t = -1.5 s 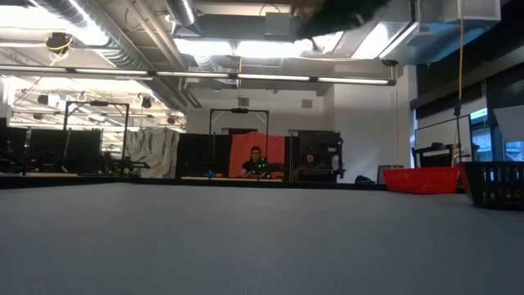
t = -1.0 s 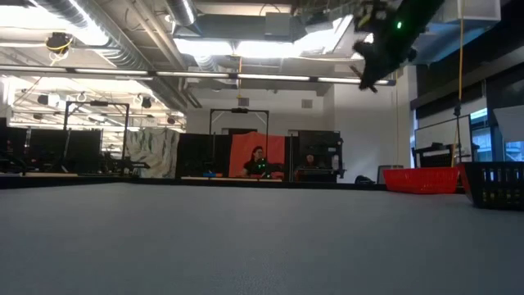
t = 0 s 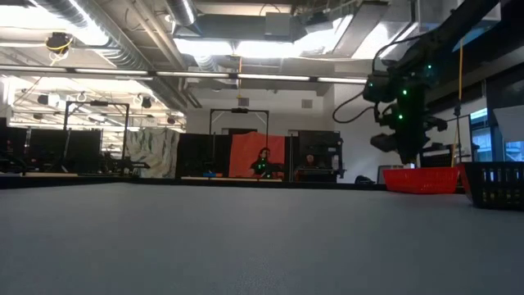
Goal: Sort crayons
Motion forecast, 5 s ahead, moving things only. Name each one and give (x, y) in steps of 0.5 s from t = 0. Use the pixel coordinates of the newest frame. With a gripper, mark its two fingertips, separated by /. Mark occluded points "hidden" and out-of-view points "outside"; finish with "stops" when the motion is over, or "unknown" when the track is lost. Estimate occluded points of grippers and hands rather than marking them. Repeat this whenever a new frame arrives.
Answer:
robot's left gripper: outside outside (139, 47)/(118, 31) outside outside outside outside outside outside outside outside
robot's right gripper: (404, 162)/(407, 161) (397, 158)/(407, 155) (313, 83)/(321, 87) (269, 27)/(272, 40) outside/(261, 4) outside/(261, 5) outside/(261, 5) outside/(262, 10) outside/(260, 4) outside outside

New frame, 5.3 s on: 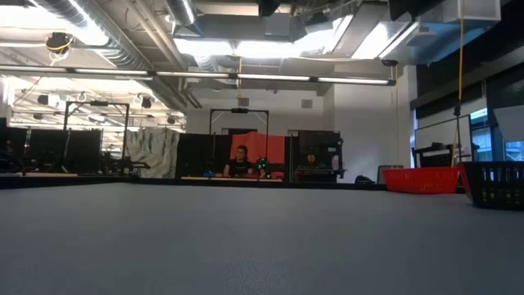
red crayon: hidden hidden (341, 43) (371, 86) (401, 129) hidden hidden hidden hidden hidden hidden
robot's right gripper: outside outside (324, 44)/(325, 44) (370, 99)/(371, 99) (402, 142)/(403, 141) (405, 158)/(412, 156) (347, 112)/(358, 116) (305, 18)/(307, 34) (306, 19)/(307, 35) (304, 31)/(305, 44) (300, 44)/(302, 56)

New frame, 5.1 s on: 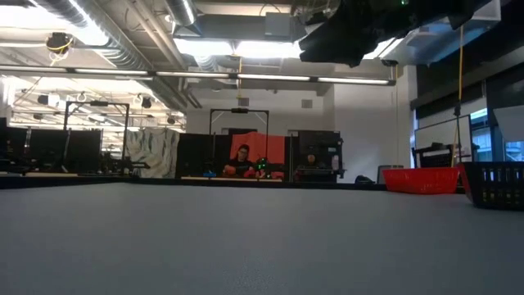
red crayon: hidden hidden (137, 15) (197, 8) (215, 4) (244, 11) (305, 41) (376, 97) (403, 140) hidden hidden
robot's right gripper: (300, 46)/(301, 58) (297, 34)/(298, 50) (256, 14)/(252, 41) outside/(211, 5) outside/(208, 2) (209, 1)/(209, 2) (302, 42)/(302, 42) (378, 104)/(379, 103) (402, 144)/(404, 143) (416, 171)/(418, 169) (413, 162)/(422, 154)

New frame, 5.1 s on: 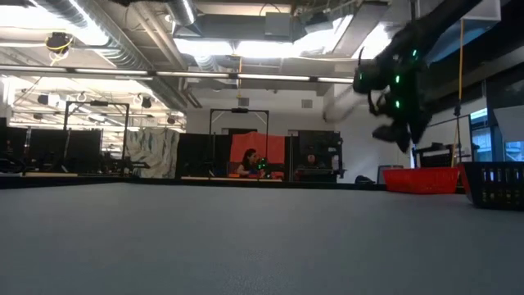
robot's right gripper: (406, 154)/(417, 145) (349, 106)/(359, 103) (340, 99)/(349, 96) (339, 100)/(347, 98) (334, 86)/(339, 87) (359, 23)/(350, 37) outside outside outside outside outside/(448, 2)

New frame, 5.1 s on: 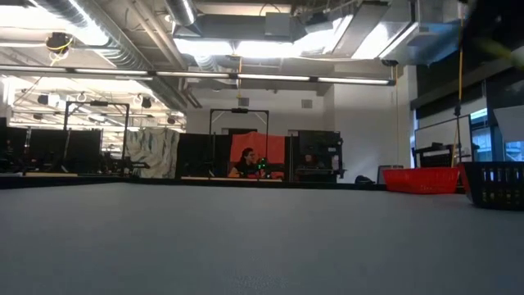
robot's left gripper: outside outside outside (219, 4)/outside (202, 51)/(197, 45) (168, 71)/(163, 67) (146, 95)/(141, 91) (141, 103)/(136, 99) (142, 99)/(137, 96) stops
robot's right gripper: (462, 38)/(461, 40) (496, 146)/(495, 144) (486, 138)/(481, 132) (354, 117)/(353, 120) (320, 117)/(319, 119) (344, 93)/(344, 94) (388, 83)/(387, 85) (400, 97)/(400, 98) (398, 105)/(398, 106) stops

